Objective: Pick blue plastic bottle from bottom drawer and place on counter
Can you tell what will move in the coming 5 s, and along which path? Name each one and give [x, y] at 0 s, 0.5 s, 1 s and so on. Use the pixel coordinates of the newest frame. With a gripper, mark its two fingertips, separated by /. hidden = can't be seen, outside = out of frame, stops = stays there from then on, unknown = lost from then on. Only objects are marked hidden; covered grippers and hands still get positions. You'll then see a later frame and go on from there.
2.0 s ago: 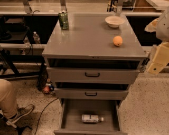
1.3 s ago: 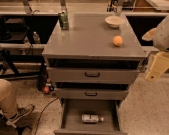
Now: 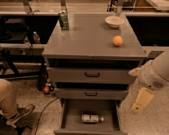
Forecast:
robot gripper: [129, 73]/[132, 112] [117, 87]/[117, 124] [110, 95]/[107, 128] [106, 98]/[101, 128] [102, 100]/[95, 128] [104, 101]/[97, 126] [105, 103]/[99, 125] [106, 103]/[99, 125] [106, 103]/[100, 125] [107, 104]/[102, 125] [107, 105]/[102, 126]

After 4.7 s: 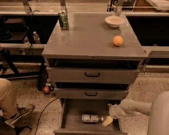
clear plastic bottle with white and blue label: [92, 119] [92, 119] [92, 119] [92, 119] [92, 119] [92, 119] [92, 119] [92, 119] [93, 119] [95, 118] [95, 117]
robot gripper: [108, 104]/[102, 126] [106, 106]/[101, 126] [103, 107]/[99, 126] [99, 107]/[97, 127] [98, 108]/[95, 127] [93, 108]/[92, 127] [91, 108]/[91, 127] [91, 113]/[90, 124] [93, 114]/[92, 123] [95, 114]/[94, 123] [96, 112]/[95, 122]

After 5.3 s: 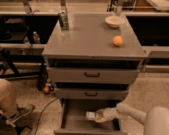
clear plastic bottle with white and blue label: [96, 117] [98, 114] [99, 112] [100, 111] [101, 108] [101, 105] [102, 99] [101, 93] [104, 87] [106, 79] [105, 69]
robot gripper: [96, 112]/[95, 121] [98, 109]/[97, 119] [99, 107]/[98, 118] [99, 105]/[99, 117] [100, 103]/[100, 115] [101, 99]/[101, 111] [101, 93]/[101, 106] [100, 87]/[101, 100] [103, 80]/[104, 94] [105, 72]/[105, 87] [105, 62]/[105, 77]

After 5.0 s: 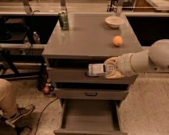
clear plastic bottle with white and blue label: [105, 69] [99, 63] [92, 56] [87, 50] [85, 46] [83, 42] [83, 41] stops
robot gripper: [105, 62]/[105, 77] [98, 55]/[100, 70] [91, 48]/[94, 62] [86, 42]/[89, 56] [83, 39]/[86, 52] [80, 35]/[83, 47] [81, 35]/[83, 46] [81, 35]/[83, 46] [82, 35]/[83, 46] [82, 31]/[84, 49] [84, 26]/[87, 50]

